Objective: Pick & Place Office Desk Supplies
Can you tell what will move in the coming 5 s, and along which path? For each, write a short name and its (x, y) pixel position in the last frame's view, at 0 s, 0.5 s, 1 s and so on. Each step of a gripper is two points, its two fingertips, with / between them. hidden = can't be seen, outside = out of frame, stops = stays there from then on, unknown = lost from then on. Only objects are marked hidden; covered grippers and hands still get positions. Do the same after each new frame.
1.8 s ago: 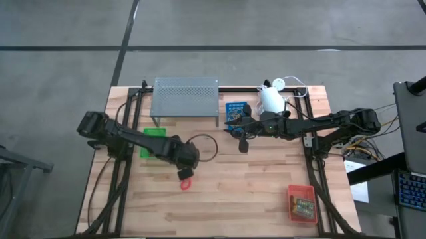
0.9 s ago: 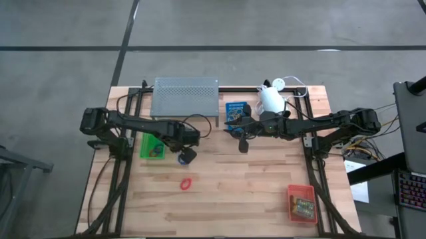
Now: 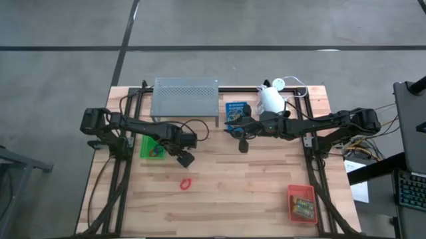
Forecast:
robot's left gripper: (176, 152)/(182, 159) (175, 154)/(181, 160) (177, 155)/(180, 158) (179, 156)/(180, 157) (179, 156)/(180, 157) (178, 155)/(179, 156) (176, 152)/(177, 152) (164, 140)/(165, 141) (154, 137)/(155, 138) (148, 133)/(150, 133) (151, 139)/(152, 139)

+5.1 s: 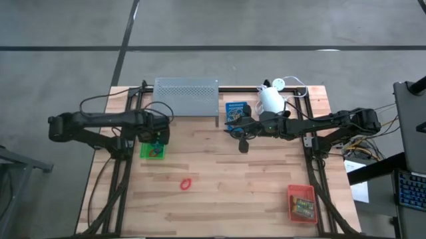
robot's left gripper: (151, 140)/(152, 140) (151, 144)/(153, 144) (150, 145)/(156, 145) (148, 145)/(157, 145) (154, 133)/(162, 135) (168, 133)/(175, 137) (180, 152)/(186, 159) (187, 170)/(193, 176) (183, 188)/(187, 195) (186, 190)/(190, 198) (188, 188)/(191, 196)

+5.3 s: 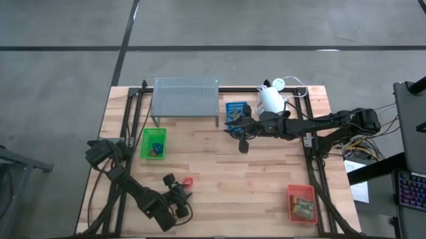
red tape ring: (187, 183) (187, 183) (187, 182) (188, 182) (189, 183) (188, 183) (183, 176) (177, 170) (171, 164) hidden hidden
robot's left gripper: (189, 185)/(192, 193) (188, 183)/(191, 191) (188, 182)/(192, 189) (188, 184)/(191, 189) (189, 185)/(190, 188) (189, 186)/(190, 187) (188, 185)/(189, 186) (186, 178)/(187, 180) (174, 163)/(175, 164) (156, 153)/(158, 154) (151, 141)/(153, 142)

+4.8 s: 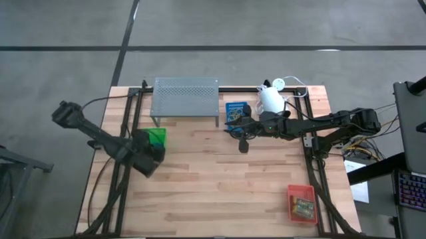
robot's left gripper: (151, 146)/(153, 147) (153, 141)/(154, 142) (155, 147)/(156, 148) (153, 148)/(157, 149) (153, 148)/(157, 149) (154, 149)/(158, 149) (153, 143)/(157, 143) (161, 124)/(165, 126) (164, 126)/(168, 128) (162, 146)/(165, 149) (148, 163)/(150, 166)

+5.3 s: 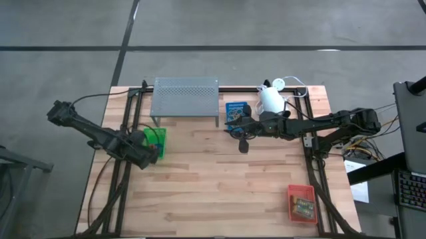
blue tape roll: (157, 147) (157, 147) (157, 147) (157, 147) (157, 147) (157, 147) (157, 147) (157, 147) (159, 148) (162, 150) (167, 152)
red tape ring: hidden hidden hidden (152, 149) (152, 149) (152, 149) (152, 149) (152, 149) (153, 149) (156, 150) (161, 152)
green plastic basket: (153, 143) (153, 143) (153, 143) (153, 143) (153, 143) (153, 143) (153, 143) (153, 143) (154, 143) (158, 145) (163, 147)
robot's left gripper: (144, 152)/(148, 153) (140, 146)/(147, 146) (139, 139)/(147, 139) (143, 138)/(148, 138) (143, 137)/(148, 137) (142, 135)/(148, 136) (141, 134)/(146, 135) (141, 137)/(146, 138) (142, 138)/(147, 140) (145, 139)/(150, 140) (158, 142)/(162, 143)

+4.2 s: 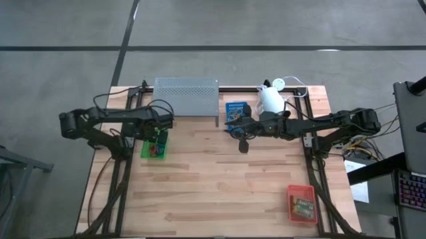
blue tape roll: (159, 148) (164, 151) (169, 153) (171, 154) (172, 154) (173, 155) (174, 156) (175, 156) (172, 143) (169, 129) (166, 119)
red tape ring: (153, 149) (158, 151) (163, 153) (165, 153) (166, 154) (167, 155) (168, 155) (168, 156) (165, 143) (162, 130) (159, 119)
green plastic basket: (154, 143) (160, 146) (166, 148) (168, 149) (169, 149) (169, 150) (170, 151) (171, 151) (167, 138) (163, 124) (160, 114)
robot's left gripper: (144, 138)/(148, 140) (149, 140)/(153, 141) (161, 142)/(166, 143) (159, 144)/(163, 145) (159, 147)/(164, 148) (160, 147)/(165, 148) (161, 147)/(162, 147) (162, 149)/(163, 149) (168, 144)/(168, 144) (160, 131)/(161, 131) (151, 108)/(151, 108)

